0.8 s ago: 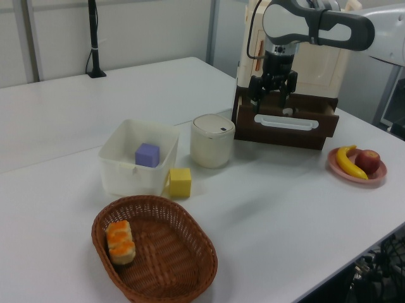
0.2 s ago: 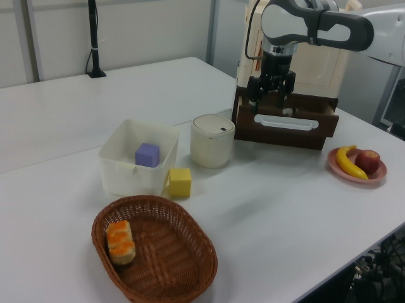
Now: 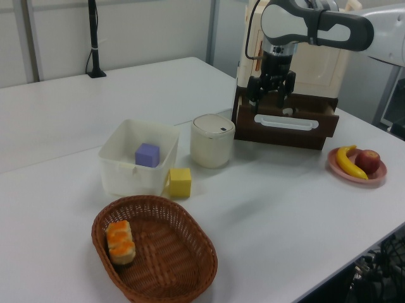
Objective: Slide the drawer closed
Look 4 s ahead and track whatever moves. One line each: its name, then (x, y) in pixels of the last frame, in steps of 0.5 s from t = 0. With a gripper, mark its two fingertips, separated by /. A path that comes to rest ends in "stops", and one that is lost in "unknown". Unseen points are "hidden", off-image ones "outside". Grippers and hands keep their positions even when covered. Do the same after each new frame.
brown drawer with white handle: (287, 118) (287, 118) (287, 118) (287, 118) (287, 118) (286, 111) (285, 106) stops
gripper: (278, 107)/(255, 112) (276, 109)/(257, 114) (271, 113)/(270, 113) (282, 119)/(281, 119) (280, 130)/(280, 130) (281, 129)/(281, 129) (285, 118)/(285, 118) (286, 119)/(285, 119) (281, 103)/(267, 106)

